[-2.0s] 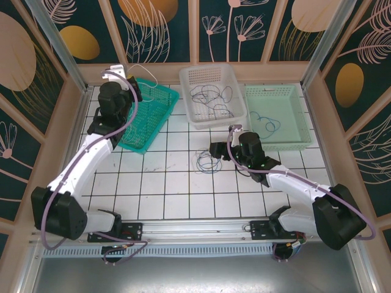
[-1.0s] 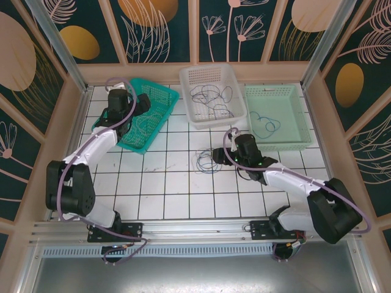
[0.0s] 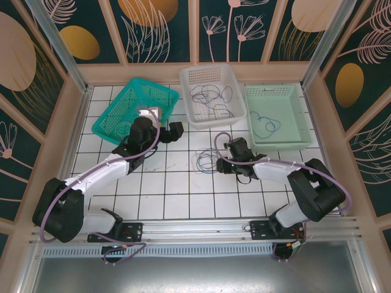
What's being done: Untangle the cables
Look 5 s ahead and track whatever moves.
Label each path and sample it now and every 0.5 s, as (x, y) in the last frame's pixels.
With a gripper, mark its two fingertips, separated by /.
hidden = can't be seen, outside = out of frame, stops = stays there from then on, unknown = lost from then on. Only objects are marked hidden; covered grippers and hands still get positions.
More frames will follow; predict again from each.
thin black cable: (208, 162) (210, 158) (210, 149) (210, 143) (214, 131) (216, 122) (217, 121) (216, 119) (214, 115) (213, 113) (213, 112)
thin white cable: (203, 161) (200, 158) (203, 157) (202, 156) (203, 155) (205, 154) stops
robot's left gripper: (161, 124)/(180, 123) (162, 124)/(181, 124) (175, 127)/(191, 130) (195, 131)/(208, 137) (186, 127)/(202, 132) (173, 130)/(190, 134) (179, 138)/(193, 140) (168, 136)/(184, 138) (166, 143)/(180, 145) (195, 134)/(207, 138) (208, 133)/(214, 136)
robot's right gripper: (219, 165)/(225, 165) (220, 155)/(220, 155) (219, 145)/(219, 145) (219, 139)/(219, 139) (227, 119)/(227, 119) (235, 106)/(235, 106) (235, 105)/(235, 105) (238, 103)/(238, 103) (234, 95)/(234, 95) (232, 96)/(232, 96) (237, 96)/(237, 96)

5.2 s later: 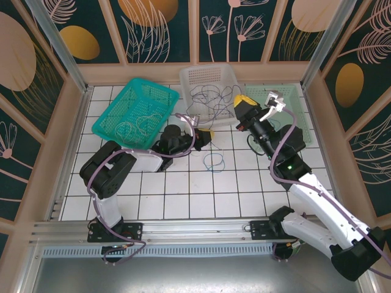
thin black cable: (214, 111) (221, 115) (221, 130) (217, 136) (217, 136) (217, 135) (217, 133) (217, 130) (217, 128) (217, 127) (217, 119)
thin white cable: (206, 151) (204, 151) (211, 151) (216, 153) (212, 153) (206, 153) (202, 153) (198, 153) (195, 153) stops
robot's left gripper: (212, 132)/(213, 132) (199, 123)/(199, 123) (202, 123)/(202, 123) (200, 122)/(200, 122) (203, 123)/(203, 123) (211, 121)/(211, 121) (213, 124)/(213, 124) (209, 119)/(209, 119) (214, 115)/(214, 115) (216, 118)/(216, 118) (208, 100)/(208, 100)
robot's right gripper: (238, 96)/(238, 96) (243, 107)/(243, 107) (238, 126)/(238, 126) (240, 131)/(244, 131) (234, 137)/(244, 136) (214, 154)/(224, 148) (207, 147)/(219, 141) (211, 142)/(211, 142) (208, 145)/(218, 138) (209, 135)/(216, 131) (212, 141)/(213, 141)

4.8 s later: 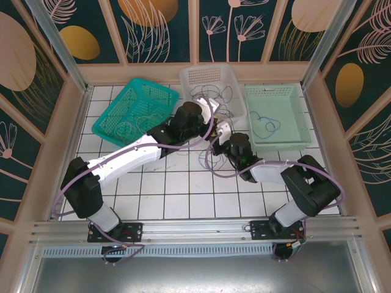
thin black cable: (217, 126) (216, 111) (213, 109) (211, 116) (209, 118) (209, 119) (208, 118) (211, 107) (212, 102) (212, 105) (214, 107)
robot's left gripper: (214, 116)/(214, 116) (207, 75)/(207, 75) (195, 74)/(195, 74) (197, 86)/(197, 86) (197, 86)/(198, 86) (196, 88)/(199, 88) (192, 89)/(196, 90) (185, 95)/(189, 95) (181, 106)/(185, 107) (180, 120)/(184, 121) (194, 148)/(200, 150)
robot's right gripper: (211, 133)/(211, 133) (214, 147)/(214, 147) (216, 149)/(216, 149) (220, 152)/(229, 149) (220, 139)/(234, 136) (209, 131)/(220, 130) (211, 127)/(211, 127) (209, 86)/(209, 86) (212, 71)/(212, 70) (206, 101)/(220, 99) (217, 113)/(231, 111)

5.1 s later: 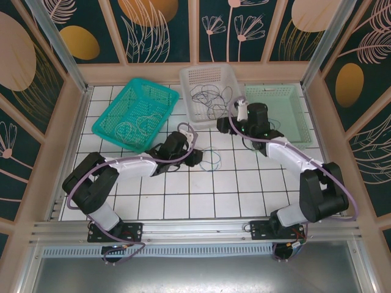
thin blue cable: (210, 160) (210, 160) (210, 160) (209, 161) (209, 162) (208, 163) (208, 163) (202, 161) (198, 160) stops
thin white cable: (199, 155) (199, 155) (200, 155) (201, 154) (202, 151) (201, 150) (201, 148) (200, 147) (200, 146) (202, 145) (205, 143)
robot's left gripper: (196, 153)/(201, 154) (200, 158)/(206, 160) (203, 158)/(206, 159) (203, 155)/(203, 155) (203, 154)/(203, 154) (203, 148)/(203, 148) (200, 145)/(200, 145) (198, 141)/(198, 141) (197, 143)/(197, 143) (200, 142)/(200, 142) (201, 141)/(201, 141)
robot's right gripper: (218, 121)/(232, 119) (225, 137)/(237, 138) (226, 139)/(239, 140) (227, 140)/(241, 141) (222, 142)/(234, 142) (217, 147)/(229, 147) (221, 151)/(234, 150) (226, 152)/(240, 153) (222, 149)/(234, 150) (217, 148)/(227, 152) (216, 146)/(221, 148)

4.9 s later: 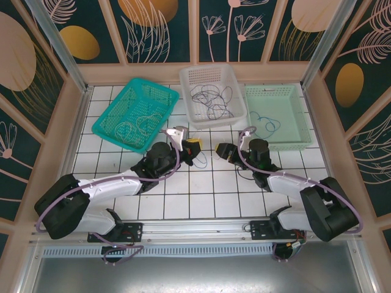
thin blue cable: (199, 159) (199, 163) (200, 166) (204, 168) (207, 170) (208, 171) (210, 168) (212, 164) (212, 163) (209, 160) (213, 154)
thin white cable: (205, 144) (209, 139) (211, 135) (210, 133) (210, 130) (214, 137) (211, 134) (208, 130) (207, 129) (206, 126) (204, 120)
robot's left gripper: (201, 141)/(201, 141) (201, 142)/(203, 142) (188, 143)/(201, 147) (202, 143)/(214, 154) (219, 147)/(219, 147) (228, 142)/(228, 142) (217, 121)/(217, 121) (212, 116)/(212, 116) (212, 117)/(212, 117) (213, 113)/(213, 113) (212, 104)/(212, 104)
robot's right gripper: (216, 146)/(222, 149) (218, 143)/(218, 143) (224, 129)/(224, 129) (220, 125)/(221, 125) (218, 125)/(218, 125) (222, 117)/(234, 116) (232, 129)/(246, 127) (221, 151)/(233, 150) (217, 156)/(228, 153) (218, 156)/(226, 155) (211, 164)/(219, 160)

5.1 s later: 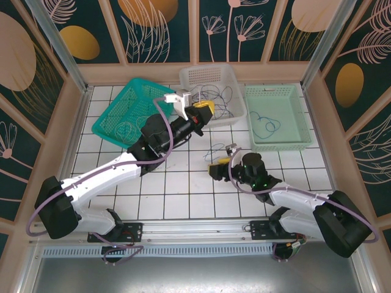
thin blue cable: (214, 152) (216, 149) (218, 146) (220, 144) (225, 143) hidden (206, 156) (206, 154) (208, 156) (197, 154) (199, 159)
thin white cable: (203, 119) (202, 117) (200, 114) (196, 111) (182, 105) (166, 101) (159, 100) (161, 100) (167, 101) (173, 103) (173, 103)
robot's left gripper: (212, 103)/(212, 103) (214, 103)/(214, 103) (216, 104)/(216, 104) (201, 91)/(201, 91) (182, 89)/(182, 89) (172, 87)/(172, 87) (175, 89)/(176, 89) (180, 90)/(180, 90) (186, 92)/(186, 92) (196, 98)/(196, 98) (193, 97)/(194, 97)
robot's right gripper: (209, 166)/(218, 161) (201, 162)/(213, 157) (198, 146)/(203, 144) (206, 155)/(206, 155) (210, 152)/(211, 152) (218, 151)/(223, 151) (209, 153)/(220, 151) (203, 159)/(214, 153) (204, 161)/(215, 154) (207, 148)/(214, 141) (198, 155)/(204, 147)

